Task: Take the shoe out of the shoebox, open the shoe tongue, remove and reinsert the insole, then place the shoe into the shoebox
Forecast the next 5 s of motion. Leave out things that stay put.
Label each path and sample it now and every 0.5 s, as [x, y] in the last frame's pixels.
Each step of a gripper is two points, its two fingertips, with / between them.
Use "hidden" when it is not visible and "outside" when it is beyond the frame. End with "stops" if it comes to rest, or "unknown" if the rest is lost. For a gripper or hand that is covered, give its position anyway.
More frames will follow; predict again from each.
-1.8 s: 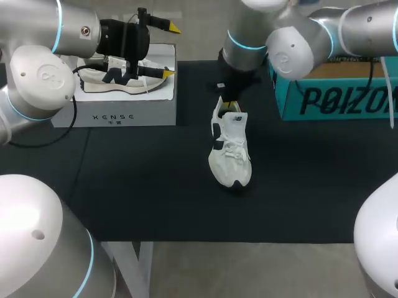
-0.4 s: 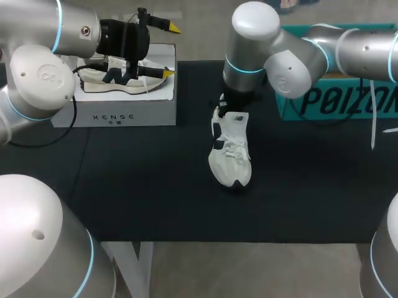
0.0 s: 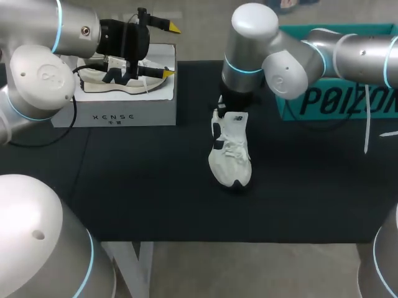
robot's right gripper: [230, 125]/[230, 125] [233, 119]/[233, 119] [229, 124]/[234, 123] [220, 126]/[244, 122] [218, 126]/[245, 121] [216, 127]/[244, 122] [216, 132]/[245, 128] [218, 136]/[246, 133] [229, 132]/[234, 131] [228, 126]/[228, 126] [231, 112]/[231, 112]

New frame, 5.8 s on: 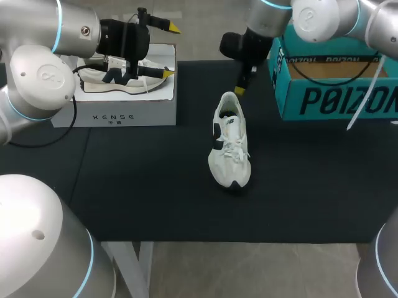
white sneaker: [229, 145] [229, 145] [230, 136] [230, 126] [234, 111] [239, 84] [236, 54] [234, 32] [249, 16] [274, 18] [287, 21]
robot's right gripper: [239, 93]/[239, 93] [233, 93]/[233, 84] [231, 112]/[230, 100] [231, 110]/[231, 107] [231, 80]/[232, 77] [237, 67]/[237, 64] [261, 22]/[263, 20] [268, 16]/[271, 15] [293, 15]/[298, 15] [331, 21]/[336, 21] [333, 23]/[338, 22]

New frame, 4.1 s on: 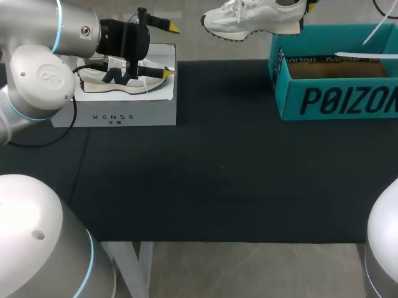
white sneaker: [258, 14] [279, 19] [291, 22] [312, 27] [335, 34] [342, 52] [342, 72] [341, 82] [345, 76] [348, 85] [348, 86]
robot's right gripper: [302, 13]/[306, 12] [333, 22]/[337, 21] [333, 23]/[338, 22] [363, 24]/[368, 23] [386, 31]/[391, 31] [385, 56]/[390, 56] [385, 76]/[389, 76] [386, 86]/[390, 86] [389, 81]/[394, 81] [391, 88]/[395, 88] [382, 82]/outside

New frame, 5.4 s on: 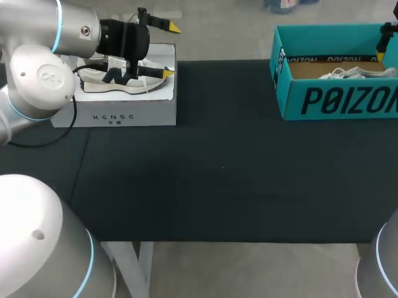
robot's left gripper: [178, 36]/[173, 71] [177, 35]/[173, 70] [178, 6]/[183, 38] [138, 5]/[153, 30] [109, 21]/[132, 38] [104, 30]/[132, 39] [97, 33]/[125, 36] [83, 40]/[111, 43] [78, 46]/[104, 50] [76, 49]/[103, 53] [68, 55]/[93, 59]
robot's right gripper: [381, 61]/outside [392, 57]/outside stops

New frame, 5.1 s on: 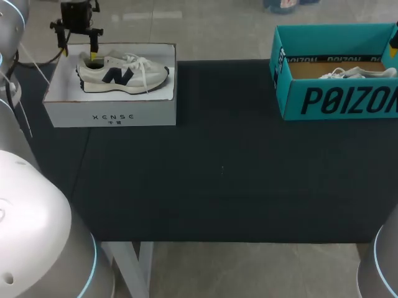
white sneaker: [121, 74] [121, 74] [121, 74] [121, 74] [122, 75] [121, 72] [118, 57] [119, 42] [129, 41] [149, 45] [178, 65]
robot's left gripper: [69, 56]/[92, 59] [74, 59]/[88, 60] [73, 60]/[84, 61] [75, 67]/[86, 68] [76, 77]/[86, 77] [79, 77]/[85, 78] [73, 61]/[78, 62] [72, 44]/[77, 44] [71, 45]/[76, 45] [101, 50]/[107, 50] [125, 68]/[131, 69]

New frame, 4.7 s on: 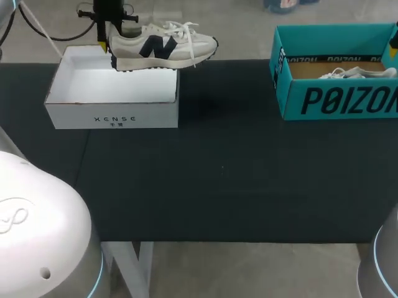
white sneaker: [160, 47] [190, 76] [213, 112] [222, 131] [232, 149] [239, 165] stops
robot's left gripper: [108, 52]/[114, 53] [136, 78]/[142, 79] [156, 110]/[162, 111] [170, 133]/[176, 134] [186, 153]/[192, 154] [184, 160]/[190, 160] [182, 151]/[206, 157] [171, 138]/[196, 150] [173, 138]/[186, 156] [177, 125]/[175, 145] [188, 116]/[177, 142]

